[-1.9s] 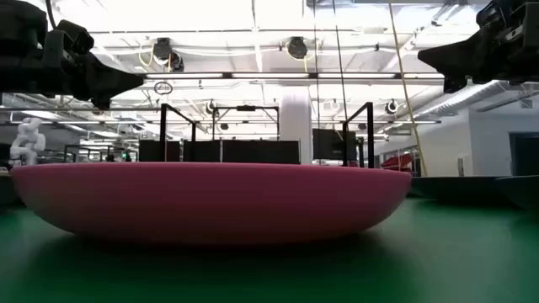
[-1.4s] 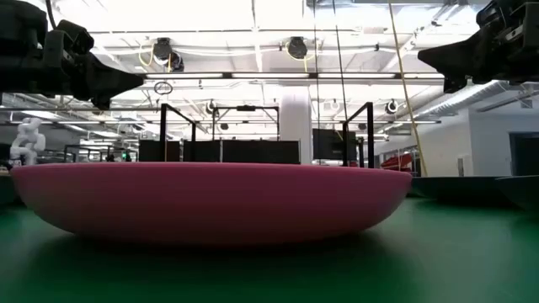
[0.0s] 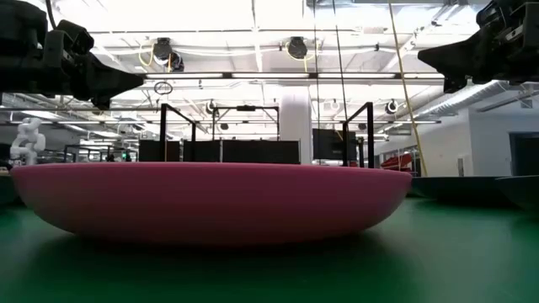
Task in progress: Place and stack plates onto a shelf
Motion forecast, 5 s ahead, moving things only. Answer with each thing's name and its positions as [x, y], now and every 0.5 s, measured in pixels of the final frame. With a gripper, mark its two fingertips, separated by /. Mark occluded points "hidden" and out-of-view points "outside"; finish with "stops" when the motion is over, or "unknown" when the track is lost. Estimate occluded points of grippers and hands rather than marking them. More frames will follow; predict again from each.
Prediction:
robot's right gripper: [421, 64]/[421, 65] [421, 64]/[421, 65] [421, 64]/[421, 65] [421, 64]/[421, 65] [421, 64]/[421, 65] [421, 64]/[421, 65] [421, 55]/[421, 55] [421, 55]/[421, 56] [414, 65]/[414, 66] [419, 32]/[419, 32] [423, 14]/[423, 14]

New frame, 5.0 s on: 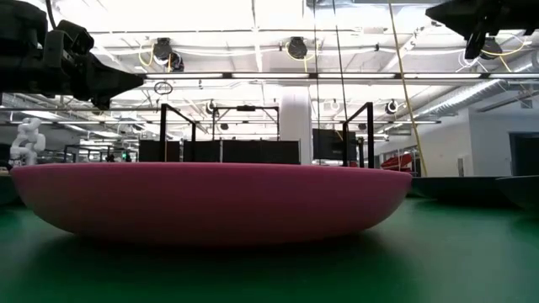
robot's right gripper: [423, 14]/[423, 14] [425, 8]/[425, 8] outside outside [420, 45]/[420, 45] [412, 76]/[412, 76] [412, 96]/[412, 96] stops

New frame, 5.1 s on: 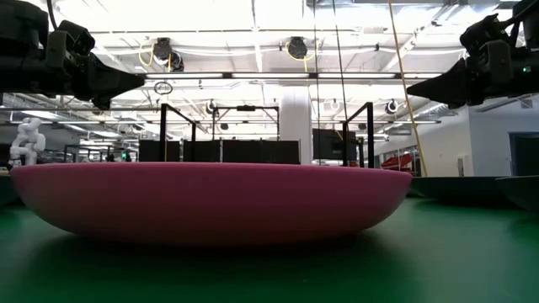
robot's right gripper: [412, 97]/[412, 97] [412, 97]/[412, 97] [412, 97]/[412, 97] [411, 87]/[411, 87] outside outside outside [323, 20]/[323, 20] [323, 89]/[322, 89] [337, 155]/[328, 152] [348, 195]/[335, 189]

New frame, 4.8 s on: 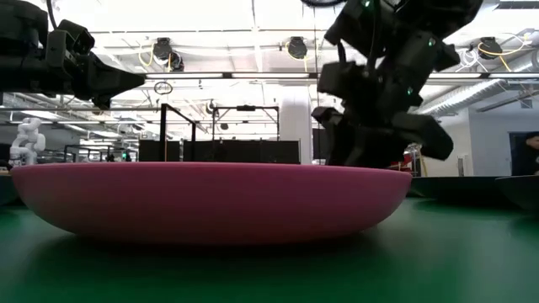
pale green plate: hidden hidden hidden [284, 103] [273, 108] [240, 126] [229, 155] [241, 164] stops
robot's right gripper: [346, 186]/[334, 180] [338, 194]/[331, 190] [298, 105]/[298, 105] [299, 111]/[299, 111] [280, 92]/[280, 92] [247, 122]/[247, 122] [240, 154]/[240, 153] [238, 155]/[238, 153] [240, 106]/[240, 105] [332, 8]/[330, 12] [373, 5]/[370, 9]

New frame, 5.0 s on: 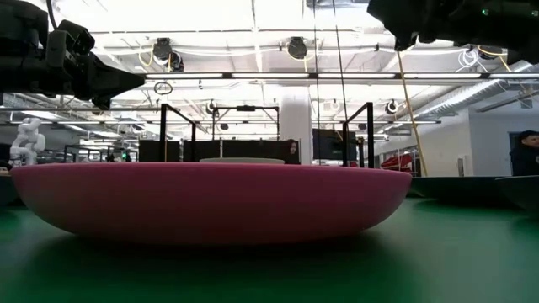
robot's left gripper: [144, 81]/[143, 81] [143, 60]/[142, 59] [147, 39]/[147, 39] [101, 98]/[100, 97] [79, 103]/[77, 100] [41, 165]/[24, 157] [34, 180]/[14, 173] [27, 181]/[4, 174] [30, 182]/[6, 176] [25, 195]/outside outside
robot's right gripper: [373, 5]/[370, 9] [373, 7]/[369, 11] [372, 7]/[369, 11] [371, 13]/[368, 16] [371, 13]/[368, 16] [371, 12]/[368, 16] [371, 12]/[368, 16] [371, 13]/[368, 16] stops

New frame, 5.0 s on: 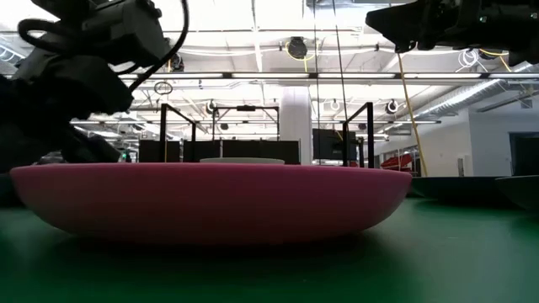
dark gray plate: [24, 185] [35, 61] [133, 77] [231, 93] [246, 125] [244, 145] [244, 152] [245, 157] [245, 159] [245, 159] [236, 159]
robot's left gripper: outside [81, 106]/[80, 105] [207, 82]/[208, 80] [221, 93]/[222, 91] [221, 121]/[223, 120] [218, 138]/[220, 137] [215, 142]/[220, 140] [237, 119]/[242, 117] [234, 141]/[237, 142] [214, 159]/[216, 161] [199, 158]/[200, 160]

